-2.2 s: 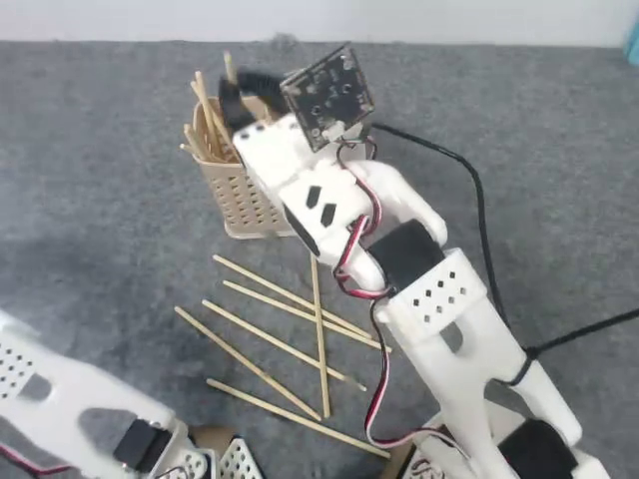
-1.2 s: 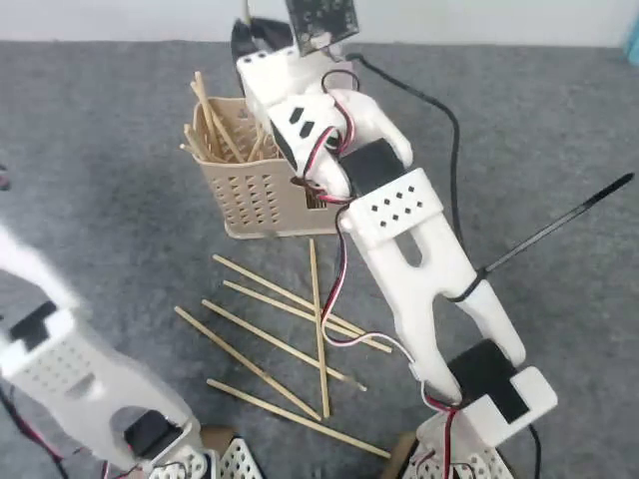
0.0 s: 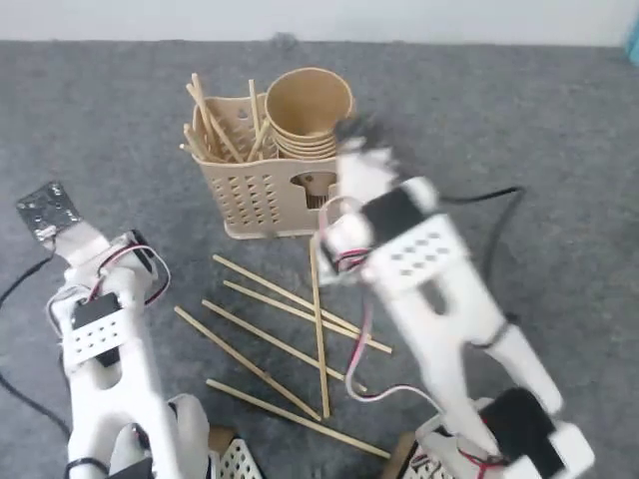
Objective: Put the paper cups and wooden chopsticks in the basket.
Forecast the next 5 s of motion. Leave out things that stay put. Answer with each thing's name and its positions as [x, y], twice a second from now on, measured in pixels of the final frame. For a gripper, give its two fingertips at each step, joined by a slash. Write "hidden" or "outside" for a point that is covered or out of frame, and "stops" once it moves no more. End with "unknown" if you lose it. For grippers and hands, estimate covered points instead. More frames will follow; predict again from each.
wooden chopstick: [319, 327] [319, 327] [326, 336] [299, 238] [273, 140] [251, 68] [247, 96] [244, 125] [243, 137] stops
left gripper: [130, 261]/[146, 251] [116, 271]/[134, 257] stops
right gripper: [327, 244]/[357, 232] [310, 315]/[332, 306] [316, 318]/[326, 314] [288, 217]/[301, 213] [261, 117]/[276, 112] [241, 35]/[259, 29] [248, 32]/[278, 21] [255, 29]/[297, 13] [276, 102]/[318, 83] [308, 226]/[340, 205] [332, 325]/[356, 303]

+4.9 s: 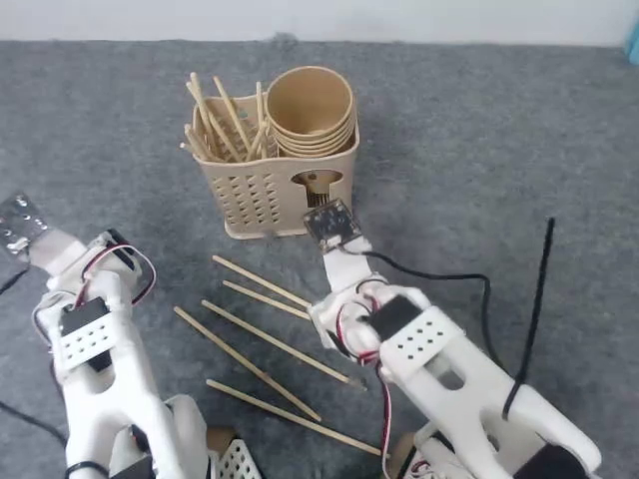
right gripper: [332, 324]/[357, 302] [332, 328]/[353, 307] [332, 330]/[348, 312] [330, 327]/[343, 314] [328, 326]/[343, 310] [327, 326]/[344, 307] [325, 328]/[344, 309] [323, 330]/[340, 313] [313, 324]/[325, 310] [305, 323]/[319, 307] [298, 323]/[315, 305]

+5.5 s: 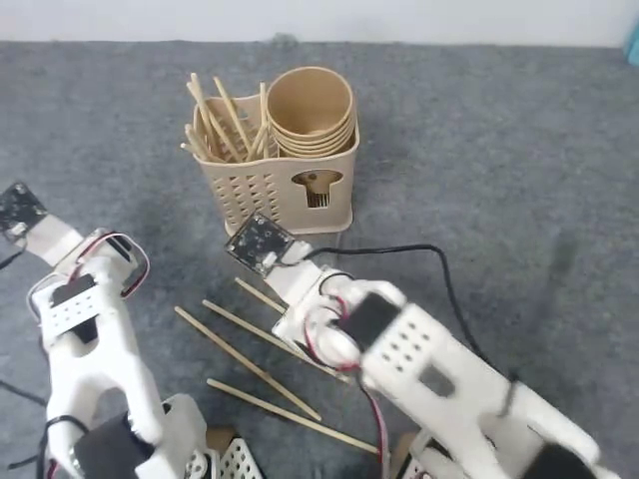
wooden chopstick: [266, 143] [266, 143] [266, 143] [266, 143] [266, 143] [266, 143] [266, 143] [266, 143] hidden [266, 143] [269, 162]
wooden chopstick: [295, 299] [293, 301] [291, 302] [291, 302] [291, 300] [300, 307] [292, 260] [254, 138] [255, 65] [240, 55] [239, 137]
right gripper: [292, 323]/[312, 302] [290, 319]/[308, 300] [288, 315]/[305, 298] [287, 311]/[301, 296] [287, 306]/[298, 296] [295, 310]/[304, 302] [282, 262]/[292, 254] [254, 157]/[267, 150] [246, 21]/[262, 17] [229, 0]/[241, 0] [247, 35]/[292, 24]

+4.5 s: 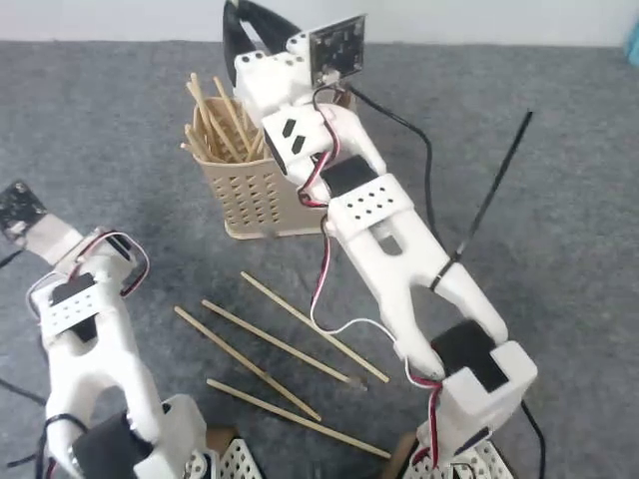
wooden chopstick: [266, 143] [269, 162] [274, 170] stops
wooden chopstick: [240, 55] [239, 137] stops
right gripper: [229, 0]/[241, 0] [247, 35]/[292, 24] [296, 122]/[343, 112] [298, 208]/[335, 193] [301, 294]/[327, 274] [302, 328]/[318, 311] [310, 330]/[319, 321] [281, 302]/[302, 287] [284, 318]/[304, 299] [290, 323]/[309, 304] [293, 315]/[311, 298]

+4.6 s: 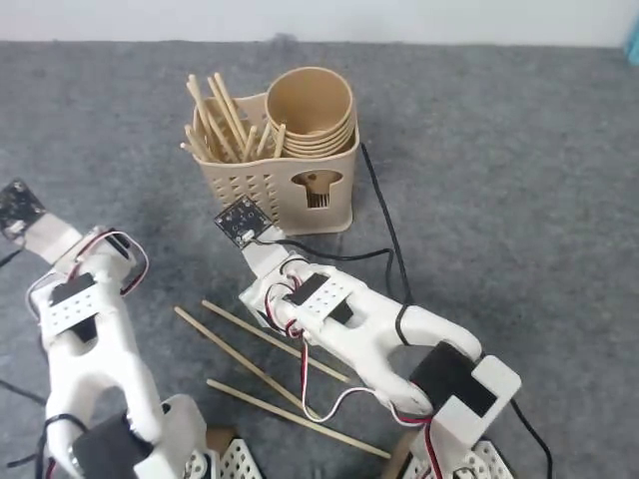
wooden chopstick: hidden [318, 325] [316, 325] [322, 336] [299, 246] [255, 87] [240, 57] [245, 112] [246, 141] stops
left gripper: [112, 278]/[128, 266] [112, 278]/[128, 266] [112, 278]/[128, 266] [110, 278]/[126, 266] [109, 278]/[125, 266] [109, 278]/[125, 266] [109, 278]/[125, 266] [109, 278]/[125, 266] [103, 280]/[118, 268] [87, 285]/[101, 273] [73, 289]/[86, 277]
right gripper: [292, 323]/[310, 304] [294, 313]/[311, 296] [299, 314]/[313, 302] [298, 314]/[307, 307] [279, 209]/[290, 204] [251, 35]/[266, 34] [232, 0]/[246, 0] [250, 4]/[284, 0] [266, 157]/[305, 142] [268, 325]/[294, 301] [268, 353]/[286, 328]

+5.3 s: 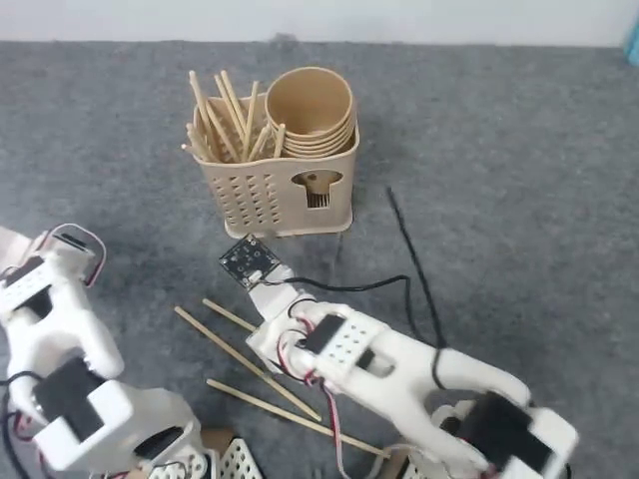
wooden chopstick: [284, 345] [281, 345] [277, 345] [267, 285] [253, 183] [240, 82] [241, 83] [244, 110] [248, 137] [249, 143] [249, 143]
left gripper: [73, 289]/[86, 277] [73, 289]/[86, 277] [74, 288]/[87, 276] [75, 287]/[88, 275] [75, 287]/[88, 275] [75, 287]/[88, 275] [92, 290]/[111, 279] [114, 293]/[139, 284] [135, 297]/[168, 288] [161, 309]/[195, 305] [168, 326]/[194, 326]
right gripper: [275, 355]/[291, 332] [275, 352]/[286, 337] [270, 347]/[279, 338] [257, 271]/[267, 265] [242, 148]/[253, 145] [227, 25]/[239, 24] [272, 81]/[291, 80] [333, 183]/[358, 180] [394, 284]/[426, 279] [409, 304]/[439, 299] [410, 303]/[439, 299]

